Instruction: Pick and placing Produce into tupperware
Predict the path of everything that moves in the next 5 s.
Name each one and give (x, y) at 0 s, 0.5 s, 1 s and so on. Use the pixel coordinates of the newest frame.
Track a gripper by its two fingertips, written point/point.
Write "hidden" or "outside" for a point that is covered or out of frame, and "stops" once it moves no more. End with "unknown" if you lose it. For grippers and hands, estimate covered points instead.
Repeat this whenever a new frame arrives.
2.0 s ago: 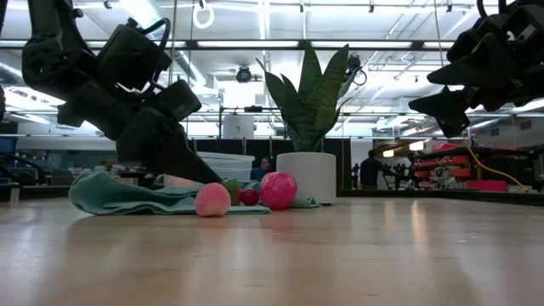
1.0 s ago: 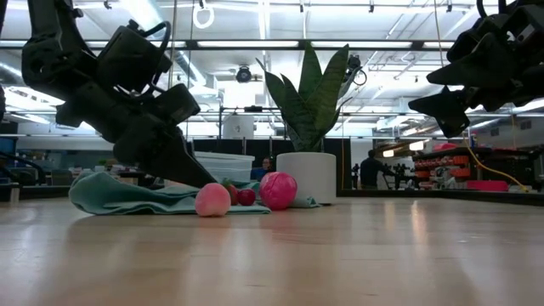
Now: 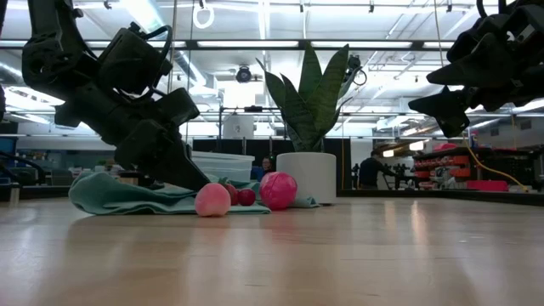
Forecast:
red strawberry with green leaves: (227, 193) (227, 193) (229, 176) (231, 158) (231, 143) (223, 134) (220, 131) (208, 140) (205, 146) (205, 152) hidden
robot's left gripper: (213, 191)/(213, 191) (214, 191)/(213, 191) (213, 191)/(213, 191) (219, 172)/(219, 172) (219, 132)/(219, 132) (214, 130)/(214, 130) (212, 127)/(213, 128) (200, 137)/(201, 137) (198, 141)/(198, 141) (196, 143)/(196, 143) (200, 140)/(200, 140)

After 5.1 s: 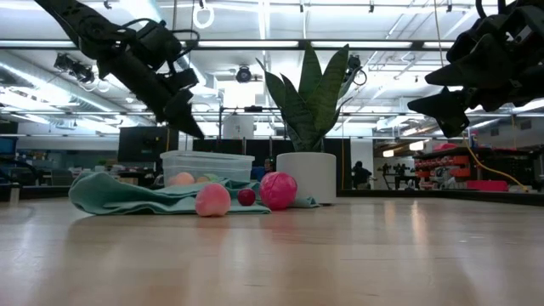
robot's left gripper: (204, 136)/(205, 136) (237, 77)/(237, 76) (239, 36)/(237, 33) (228, 41)/(224, 35) (217, 59)/(213, 53) (221, 98)/(216, 92) (227, 86)/(221, 79) (227, 84)/(222, 77) (227, 85)/(221, 77) (220, 94)/(211, 84) (218, 134)/(199, 122)

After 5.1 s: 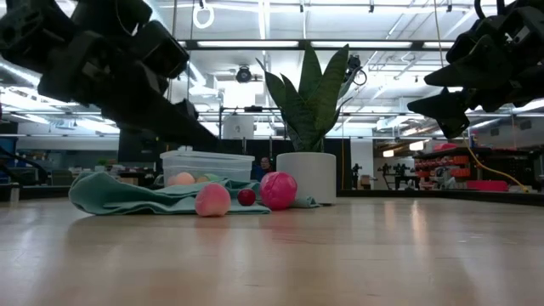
pink peach: (212, 200) (212, 200) (212, 200) (212, 200) (212, 200) (212, 200) (212, 200) (212, 200) (216, 185) (223, 162) (230, 138)
robot's left gripper: (217, 144)/(197, 131) (225, 175)/(204, 170) (222, 182)/(199, 176) (221, 183)/(201, 173) (216, 204)/(194, 199) (231, 198)/(209, 194) (228, 201)/(207, 198) (226, 202)/(208, 199) (226, 200)/(214, 199) (229, 190)/(216, 186) (242, 136)/(230, 129)

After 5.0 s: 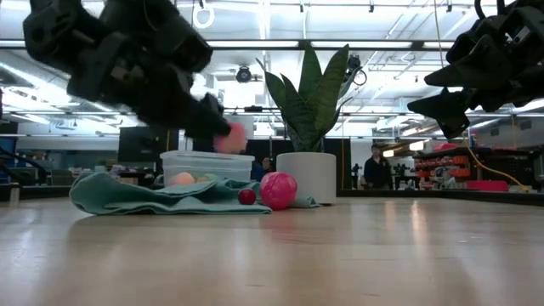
pink peach: (230, 138) (225, 131) (222, 129) (220, 133) (219, 138) (218, 140) hidden hidden hidden hidden hidden
robot's left gripper: (242, 136)/(230, 129) (232, 125)/(226, 122) (231, 124)/(229, 123) (235, 107)/(237, 107) (219, 121)/(221, 121) (222, 153)/(225, 154) (227, 157)/(230, 158) (229, 156)/(232, 156) (238, 136)/(240, 135) (241, 98)/(238, 94) (240, 111)/(225, 108)

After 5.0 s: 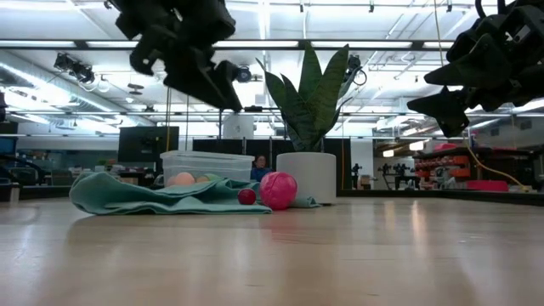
robot's left gripper: (240, 111)/(225, 108) (238, 168)/(222, 169) (248, 171)/(236, 171) (247, 189)/(236, 191) (251, 195)/(241, 197) (249, 201)/(239, 203) (249, 201)/(241, 202) (250, 200)/(242, 202) (250, 199)/(243, 201) (251, 175)/(244, 175) (234, 161)/(230, 161)

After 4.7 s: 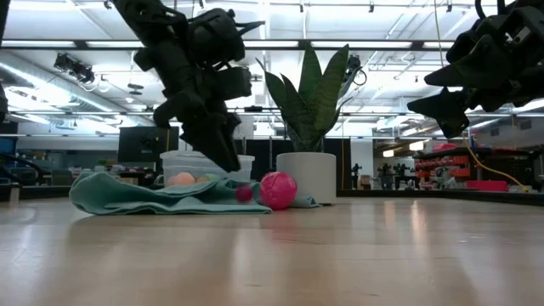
small dark red fruit: (243, 194) (242, 196) (242, 196) (242, 196) (242, 196) (242, 196) (242, 196) (242, 197) (241, 197) (241, 197) (238, 178)
robot's left gripper: (237, 169)/(231, 170) (236, 158)/(229, 156) (247, 176)/(238, 176) (249, 185)/(241, 187) (250, 193)/(242, 195) (250, 193)/(243, 195) (250, 193)/(243, 195) (249, 193)/(244, 194) (249, 193)/(244, 194) (247, 194)/(242, 195) (245, 172)/(241, 173)

